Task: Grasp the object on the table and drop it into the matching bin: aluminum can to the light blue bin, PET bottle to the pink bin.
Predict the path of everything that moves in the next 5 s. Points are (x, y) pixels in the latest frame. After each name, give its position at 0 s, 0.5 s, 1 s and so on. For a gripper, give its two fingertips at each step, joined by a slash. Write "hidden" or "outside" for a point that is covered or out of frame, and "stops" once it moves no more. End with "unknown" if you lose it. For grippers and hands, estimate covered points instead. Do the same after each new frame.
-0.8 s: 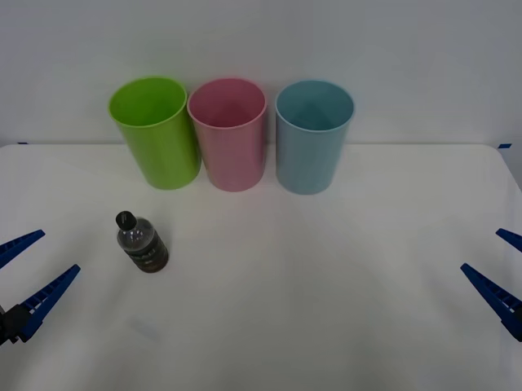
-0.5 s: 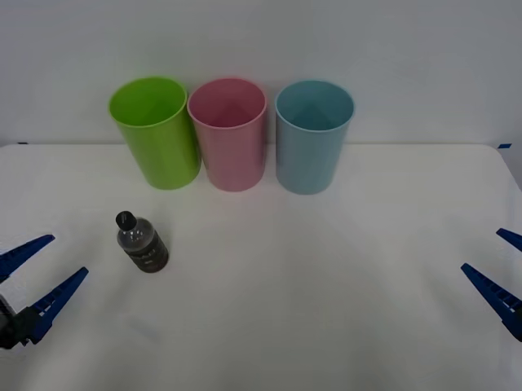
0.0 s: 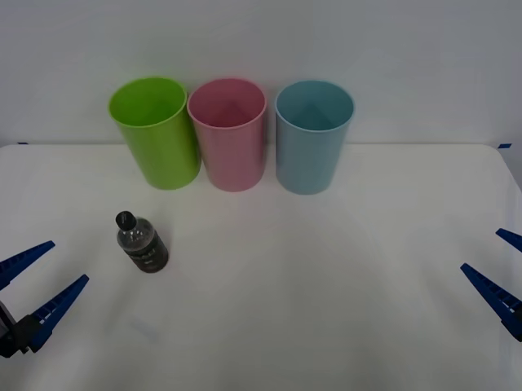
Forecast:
PET bottle with dark cap: (143, 244) (143, 244) (143, 244) (143, 244) (143, 244) (143, 244) (143, 244) (143, 244) (139, 238) (120, 200) (99, 158)
robot's left gripper: (84, 277)/(52, 246) (100, 298)/(66, 266) (119, 293)/(85, 264) (141, 279)/(106, 252) (156, 264)/(120, 239) (169, 253)/(135, 228) (174, 249)/(140, 225) (162, 241)/(151, 233) (157, 234)/(149, 228) (143, 204)/(135, 199) (122, 151)/(113, 147)

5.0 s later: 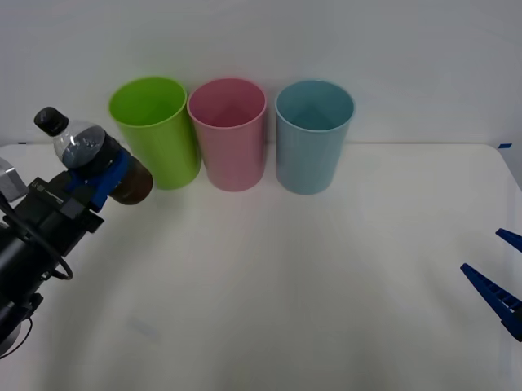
PET bottle with dark cap: (99, 158) (125, 104) (154, 57) (180, 34) (196, 28) (205, 40) (215, 68) (225, 102) (236, 136) (237, 141) (237, 141)
robot's left gripper: (122, 151)/(113, 147) (132, 88)/(122, 86) (176, 47)/(166, 45) (202, 26)/(192, 24) (213, 23)/(202, 21) (224, 27)/(205, 22) (239, 35)/(195, 24) (209, 58)/(167, 47) (141, 110)/(102, 95) (90, 188)/(55, 162) (48, 257)/(13, 221)

